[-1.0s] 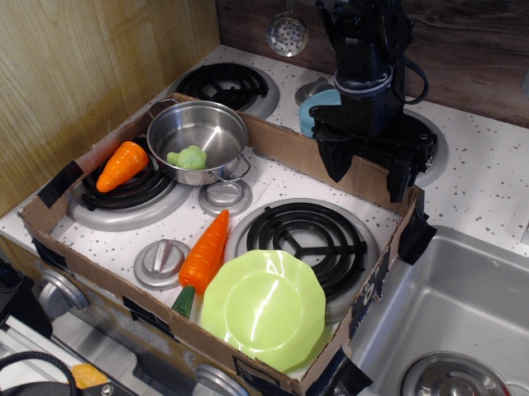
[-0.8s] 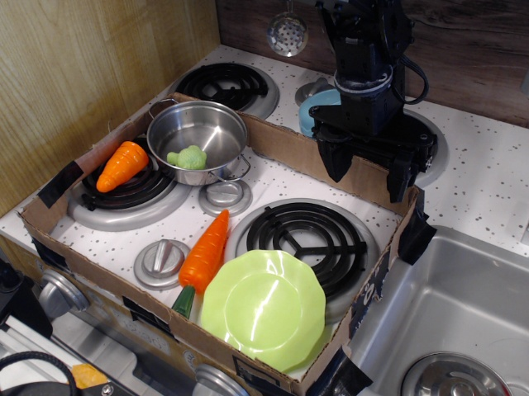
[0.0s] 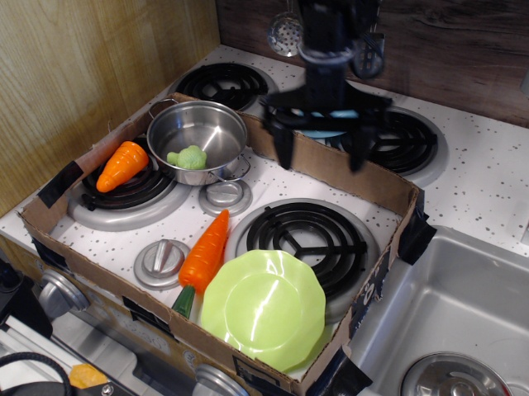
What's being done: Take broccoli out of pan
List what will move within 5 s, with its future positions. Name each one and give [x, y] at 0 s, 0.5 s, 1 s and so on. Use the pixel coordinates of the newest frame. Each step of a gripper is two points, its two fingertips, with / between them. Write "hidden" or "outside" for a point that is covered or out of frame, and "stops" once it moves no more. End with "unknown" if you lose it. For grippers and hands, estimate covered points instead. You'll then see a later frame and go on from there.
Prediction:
green toy broccoli: [188, 158] [188, 158] [188, 158] [188, 158] [188, 158] [189, 158] [189, 158] [192, 150] [199, 115] [160, 137] [131, 187]
black robot gripper: [285, 168]/[355, 172] [239, 147]/[303, 151] [193, 131]/[255, 141] [169, 141]/[229, 148] [164, 154]/[218, 160] [164, 162]/[216, 166] [169, 166]/[212, 169] [172, 157]/[214, 162] [176, 121]/[222, 133] [134, 145]/[186, 154] [103, 198]/[157, 202]

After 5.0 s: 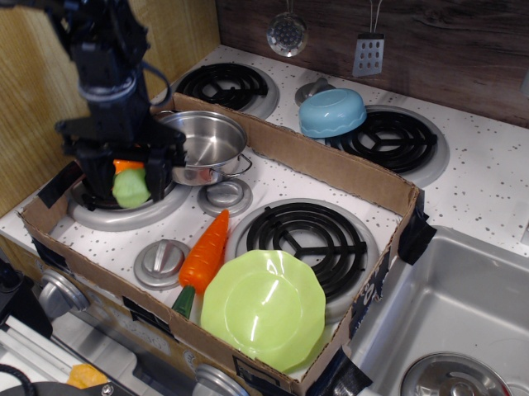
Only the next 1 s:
green toy broccoli: [131, 187] [121, 235] [121, 244]
black robot gripper: [103, 198]/[157, 202] [95, 244]/[149, 246] [86, 248]/[148, 252]

